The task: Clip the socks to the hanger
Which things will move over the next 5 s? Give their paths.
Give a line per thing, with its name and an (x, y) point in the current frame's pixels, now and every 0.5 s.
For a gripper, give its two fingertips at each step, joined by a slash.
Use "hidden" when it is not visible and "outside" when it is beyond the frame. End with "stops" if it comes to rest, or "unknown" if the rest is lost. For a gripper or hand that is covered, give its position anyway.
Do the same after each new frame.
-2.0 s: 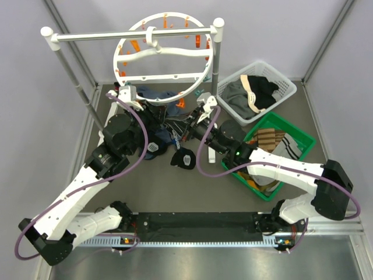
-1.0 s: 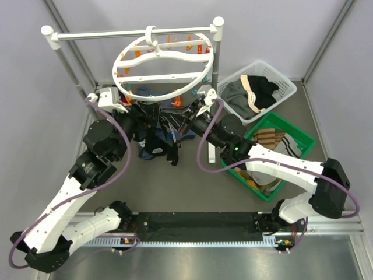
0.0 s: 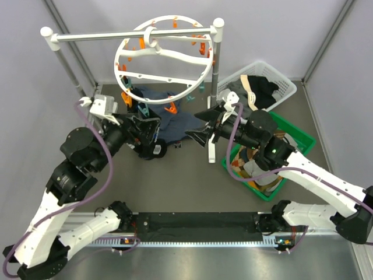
white round clip hanger: (164, 60) (164, 60) (163, 59) (156, 54) (141, 58) (145, 59) (143, 60) (144, 60) (144, 62) (144, 60) (144, 58)
black sock with white logo: (147, 138) (150, 139) (151, 140) (149, 135) (135, 134) (135, 134) (135, 135) stops
robot's left gripper: (139, 114)/(159, 118) (157, 110)/(172, 112) (157, 105)/(168, 105) (145, 96)/(154, 95) (134, 100)/(141, 100) (138, 101)/(139, 101) (140, 101)/(141, 101) (136, 101)/(144, 100) (120, 104)/(141, 100) (131, 106)/(148, 102) (138, 102)/(149, 99)
robot's right gripper: (185, 129)/(194, 114) (178, 120)/(185, 108) (171, 116)/(177, 102) (154, 108)/(158, 96) (143, 112)/(147, 100) (146, 115)/(150, 104) (141, 113)/(143, 104) (142, 109)/(142, 107) stops

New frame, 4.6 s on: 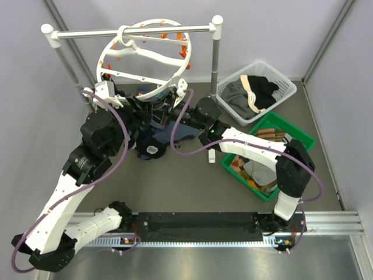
grey sock with striped cuff: (276, 159) (276, 159) (276, 159) (276, 159) (275, 160) (274, 161) (273, 162) (272, 163) (271, 163) stops
robot's left gripper: (133, 105)/(150, 102) (140, 101)/(147, 100) (144, 100)/(146, 100) (148, 103)/(151, 103) stops
robot's right gripper: (139, 109)/(140, 107) (140, 109)/(141, 107) (151, 125)/(160, 114) (214, 131)/(231, 126) (276, 137)/(291, 146) (285, 146)/(290, 153) (288, 153)/(289, 156) (291, 144)/(292, 144) (271, 147)/(281, 152) (274, 143)/(280, 145) (272, 151)/(273, 151)

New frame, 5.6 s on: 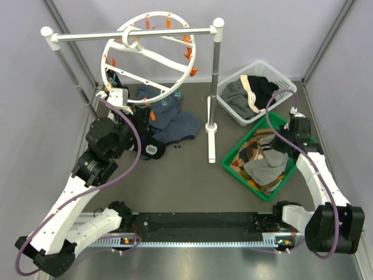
white round clip hanger: (149, 58) (148, 56) (148, 55) (149, 55) (149, 56) (150, 57) (154, 56) (164, 58) stops
grey sock with striped cuff: (268, 162) (266, 163) (266, 163) (266, 163) (266, 163) (255, 154) (194, 141) (170, 139) (171, 143) (172, 139) (173, 139)
robot's left gripper: (148, 105)/(150, 106) (149, 105)/(151, 105) (150, 104)/(152, 105) (149, 105)/(151, 105) (149, 104)/(151, 104) (149, 104)/(151, 104) (157, 103)/(159, 103) (163, 103)/(165, 104) (162, 105)/(163, 105) (157, 105)/(159, 105) (158, 105)/(160, 105)
robot's right gripper: (271, 144)/(271, 144) (266, 146)/(266, 147) (261, 143)/(269, 145) (262, 149)/(265, 150) (264, 144)/(264, 144) (237, 128)/(238, 128) (187, 122)/(187, 122) (164, 125)/(165, 125) (164, 123)/(164, 123) stops

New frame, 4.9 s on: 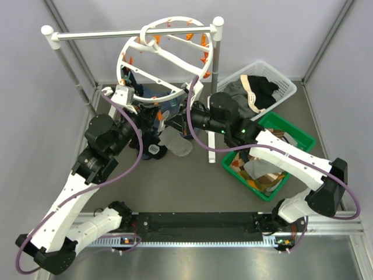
grey sock with striped cuff: (174, 139) (171, 140) (172, 144) (174, 142) (175, 139) (169, 132) (168, 130) stops
robot's left gripper: (157, 104)/(159, 105) (160, 104)/(162, 105) (161, 106)/(163, 107) (159, 106)/(161, 106) (158, 105)/(163, 107) (148, 101)/(165, 104) (144, 102)/(162, 104) stops
robot's right gripper: (164, 121)/(165, 121) (164, 121)/(164, 121) (164, 120)/(164, 120) (165, 117)/(165, 117) (164, 116)/(164, 115) (161, 115)/(167, 109) (184, 123)/(194, 112) (174, 118)/(186, 102) (172, 110)/(185, 100) (169, 104)/(181, 96) (175, 100)/(177, 99)

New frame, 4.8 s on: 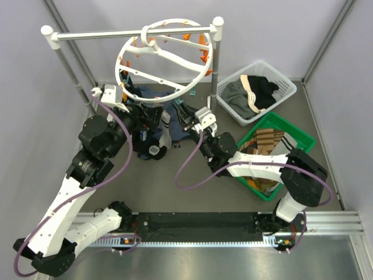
white round clip hanger: (164, 61) (164, 67) (160, 68) (160, 65) (159, 65) (159, 62) stops
black sock with white logo: (144, 139) (140, 140) (133, 139) (135, 136) (138, 135) (139, 135) (140, 135) hidden hidden hidden hidden
grey sock with striped cuff: (165, 132) (163, 131) (148, 138) (150, 138) (151, 139) (151, 138) (151, 137) (153, 137) stops
robot's left gripper: (145, 103)/(163, 105) (144, 107)/(161, 119) (153, 105)/(168, 115) (155, 107)/(170, 109) (160, 105)/(169, 107) (162, 102)/(166, 103) (164, 99)/(167, 100) (166, 105)/(170, 106) stops
robot's right gripper: (174, 100)/(177, 99) (170, 102)/(172, 100) (162, 116)/(164, 114) (162, 116)/(164, 114) (163, 116)/(165, 114) (162, 115)/(164, 112) (175, 130)/(184, 122) (248, 127)/(263, 129) (286, 140)/(293, 146) (284, 141)/(288, 147) (288, 142)/(288, 142)

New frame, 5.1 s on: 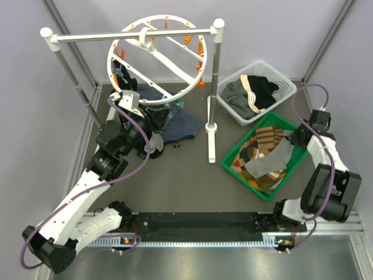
white round clip hanger: (157, 60) (157, 60) (160, 60) (164, 61) stops
grey sock with striped cuff: (273, 158) (269, 156) (234, 132) (200, 147) (192, 145) (187, 143) (184, 142) (184, 142) (184, 142) (180, 138) (175, 136)
robot's left gripper: (167, 105)/(171, 107) (167, 105)/(171, 107) (169, 105)/(172, 107) (172, 105)/(175, 106) (173, 105)/(176, 107) (173, 106)/(176, 107) (172, 106)/(175, 107) (172, 105)/(175, 107) (172, 105)/(175, 107) (165, 105)/(179, 112) (140, 110)/(159, 117)
robot's right gripper: (290, 140)/(291, 140) (275, 135)/(275, 135) (236, 118)/(237, 118) (192, 130)/(192, 130) (180, 124)/(180, 123) (177, 123)/(178, 122) (177, 122)/(177, 122) (176, 120)/(176, 120) (175, 120)/(175, 119) (175, 119)/(176, 118) (180, 121)/(194, 108)

